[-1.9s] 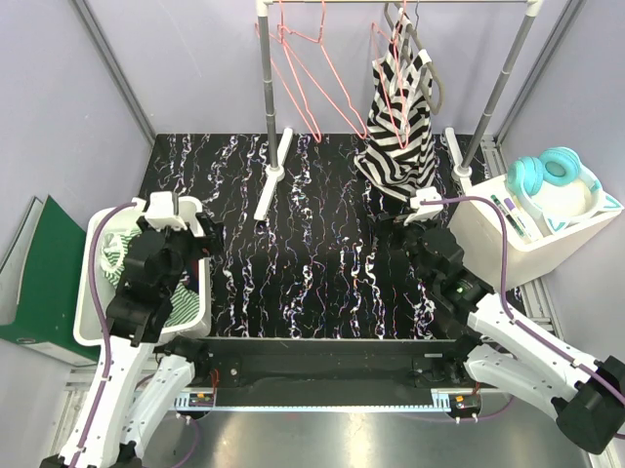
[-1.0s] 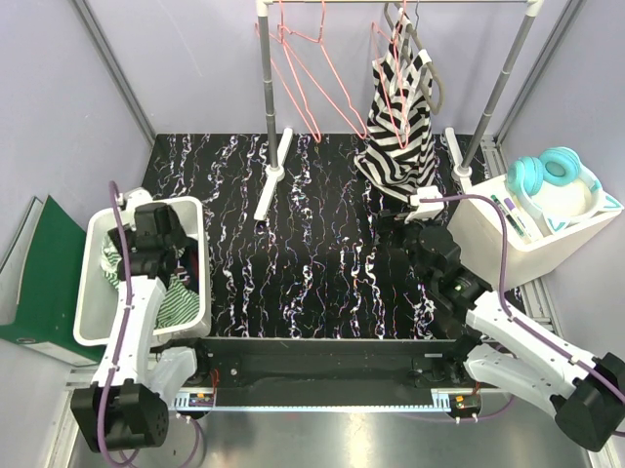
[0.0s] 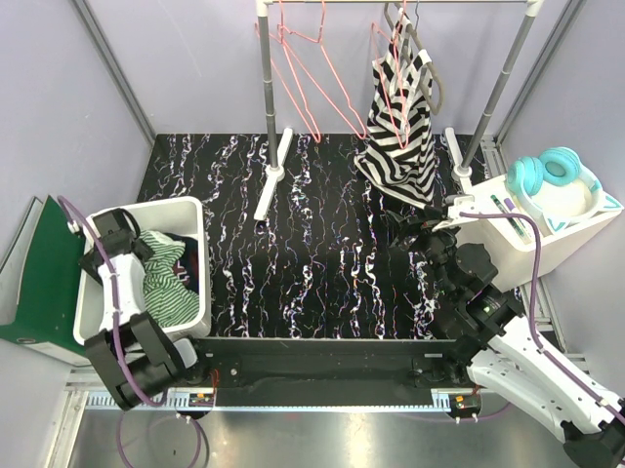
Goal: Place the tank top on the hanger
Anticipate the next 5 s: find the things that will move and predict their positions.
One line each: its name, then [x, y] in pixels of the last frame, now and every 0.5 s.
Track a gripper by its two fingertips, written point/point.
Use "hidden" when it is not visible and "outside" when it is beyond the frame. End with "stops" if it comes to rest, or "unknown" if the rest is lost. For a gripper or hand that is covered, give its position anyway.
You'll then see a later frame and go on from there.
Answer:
green striped tank top: [155, 281] [157, 279] [150, 261] [186, 209] [254, 208] [322, 221] [344, 274] [332, 286] stops
robot's left gripper: [112, 283]/[137, 261] [126, 260]/[126, 260] [121, 229]/[121, 229] [159, 150]/[159, 150] [296, 174]/[296, 174] [339, 175]/[339, 175] [291, 243]/[300, 248] [269, 265]/[300, 276] [258, 270]/[283, 268] [266, 274]/[276, 273] [266, 266]/[266, 266]
robot's right gripper: [388, 211]/[424, 205] [387, 212]/[423, 207] [381, 215]/[416, 209] [377, 216]/[412, 210] [374, 217]/[409, 211] [374, 218]/[408, 211] [374, 217]/[409, 211] [343, 229]/[373, 223] [324, 233]/[351, 230] [317, 237]/[340, 234] [322, 237]/[322, 237]

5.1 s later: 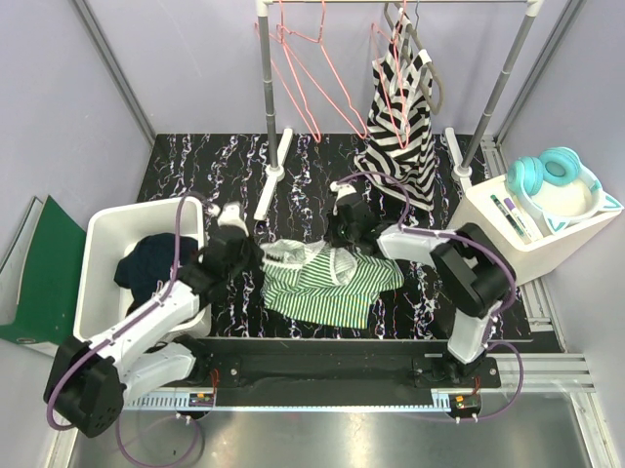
green striped tank top: [328, 284] [330, 208] [331, 231] [335, 259] stops
pink wire hanger: [324, 71] [324, 71] [324, 71] [324, 71] [324, 71] [324, 71] [324, 71] [324, 71] [326, 66] [341, 62] [372, 163]
robot's left gripper: [262, 251]/[262, 251] [255, 128]/[255, 128] [287, 215]/[287, 215] [269, 244]/[302, 256] [252, 214]/[286, 222] [246, 224]/[279, 231] [245, 221]/[278, 229] [245, 221]/[278, 229] [245, 221]/[278, 229] [247, 221]/[278, 230] [283, 257]/[310, 267]
robot's right gripper: [327, 236]/[327, 236] [379, 151]/[379, 151] [375, 222]/[375, 222] [367, 244]/[399, 240] [381, 217]/[414, 209] [326, 125]/[357, 113] [338, 85]/[366, 76] [336, 98]/[343, 94] [339, 91]/[339, 91] [357, 92]/[357, 92] [382, 193]/[382, 193]

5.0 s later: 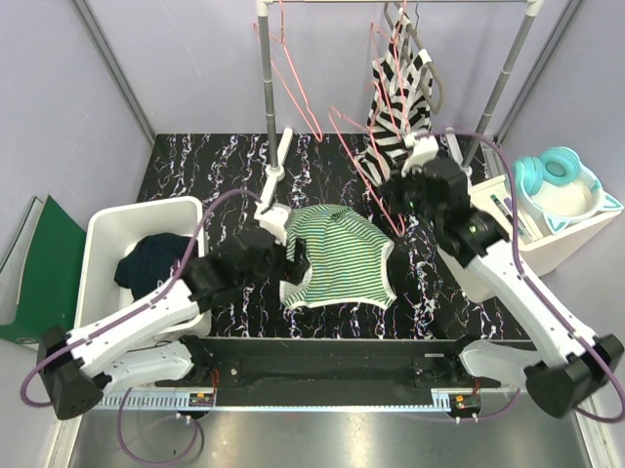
green striped tank top: [333, 259] [333, 259] [335, 259] [340, 253] [332, 240] [320, 228] [320, 228] [321, 228] [323, 228] [328, 231] [329, 232]
pink wire hanger: [371, 161] [383, 208] [385, 212] [385, 212] [382, 213] [367, 224] [354, 230] [350, 231] [348, 228] stops
robot's left gripper: [280, 252]/[308, 263] [291, 279]/[312, 285] [299, 289]/[306, 292] [310, 259]/[310, 259] [303, 200]/[303, 200] [289, 178]/[289, 178] [292, 182]/[292, 182] [295, 176]/[295, 176] [319, 183]/[319, 183] [320, 187]/[328, 189] [298, 187]/[329, 198]
robot's right gripper: [381, 187]/[381, 187] [392, 237]/[392, 237] [395, 241]/[395, 241] [396, 241]/[396, 241] [393, 246]/[393, 246] [381, 253]/[381, 253] [370, 259]/[370, 259] [366, 260]/[366, 260] [362, 255]/[362, 255] stops

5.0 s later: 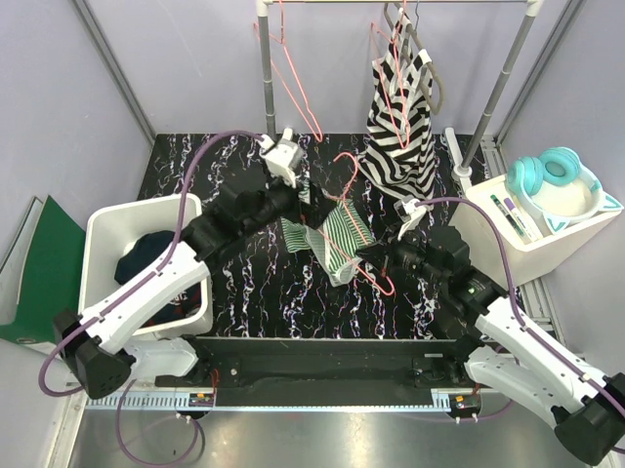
green striped tank top: [329, 232] [330, 235] [329, 237] [329, 236] [325, 235] [319, 232] [321, 228] [320, 229] [310, 235] [306, 238] [309, 241]
pink wire hanger: [346, 224] [340, 224] [330, 227] [307, 229] [290, 225] [286, 226] [289, 228] [285, 227] [273, 230] [267, 236] [266, 239]
robot's left gripper: [305, 187]/[335, 201] [323, 192]/[354, 208] [337, 197]/[338, 197] [313, 194]/[314, 194] [292, 187]/[294, 188] [283, 188]/[285, 189] [286, 189]/[287, 190] [283, 190]/[285, 190] [267, 190]/[268, 191] [258, 196]/[260, 197] [256, 200]/[257, 200]
robot's right gripper: [358, 250]/[358, 250] [353, 251]/[353, 251] [348, 253]/[348, 253] [344, 256]/[367, 245] [347, 265]/[367, 255] [319, 295]/[338, 279] [292, 278]/[314, 261] [305, 276]/[305, 276] [326, 284]/[326, 284] [338, 279]/[338, 279] [340, 281]/[340, 281]

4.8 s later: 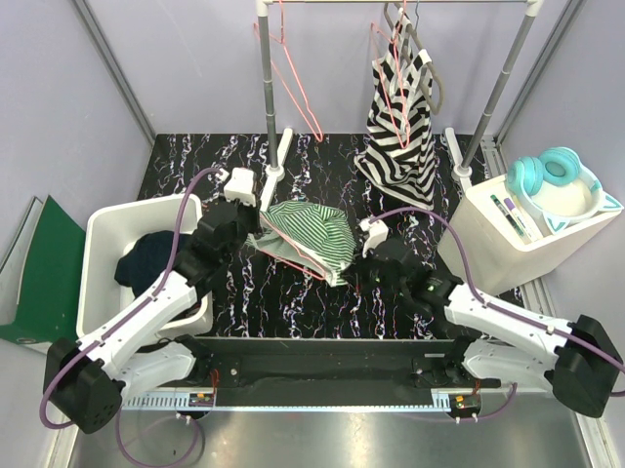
green striped tank top: [310, 239] [308, 245] [309, 249] [309, 252] [308, 253] [307, 251] [307, 251] [307, 251] [308, 254] [312, 248] [324, 238]
pink wire hanger: [266, 239] [266, 240] [271, 241] [277, 242] [278, 234] [277, 229] [278, 237] [281, 242] [294, 239] [322, 221] [356, 210]
robot's left gripper: [256, 200]/[258, 200] [253, 198]/[255, 198] [260, 198]/[262, 198] [271, 206]/[272, 207] [271, 200]/[273, 200] [270, 192]/[271, 193] [273, 201]/[274, 202] [277, 203]/[278, 204] [276, 203]/[288, 208] [265, 192]/[298, 201] [249, 185]/[284, 194]
robot's right gripper: [343, 274]/[343, 274] [337, 287]/[337, 287] [325, 282]/[325, 282] [307, 264]/[307, 264] [297, 269]/[297, 269] [302, 283]/[321, 266] [310, 279]/[332, 260] [307, 276]/[326, 262] [316, 267]/[316, 267] [341, 261]/[341, 261] [372, 250]/[372, 250]

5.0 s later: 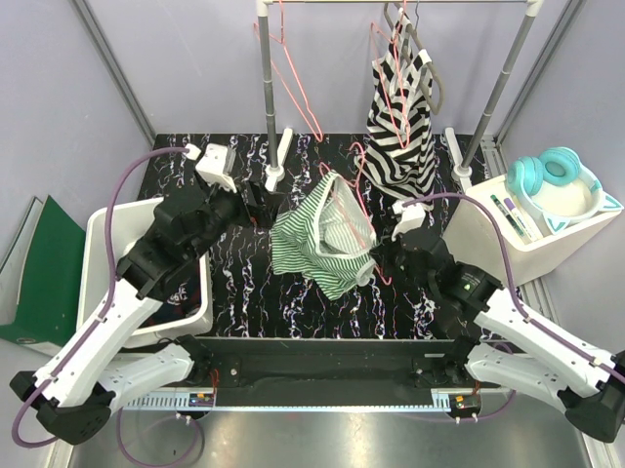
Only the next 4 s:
green striped tank top: [324, 238] [336, 220] [344, 188] [343, 150] [317, 129] [318, 135] stops
pink wire hanger: [357, 210] [369, 171] [368, 121] [352, 79] [318, 64] [317, 75] stops
robot's left gripper: [248, 186]/[283, 194] [242, 203]/[278, 212] [242, 202]/[278, 210] [241, 201]/[277, 210] [240, 201]/[276, 209] [239, 200]/[275, 209] [237, 200]/[273, 208] [222, 204]/[259, 209] [194, 214]/[234, 214]
robot's right gripper: [374, 250]/[374, 250] [383, 211]/[383, 211] [381, 158]/[381, 158] [368, 114]/[368, 114] [337, 94]/[337, 94] [334, 105]/[334, 105] [335, 116]/[353, 112] [350, 157]/[384, 147] [371, 218]/[403, 212]

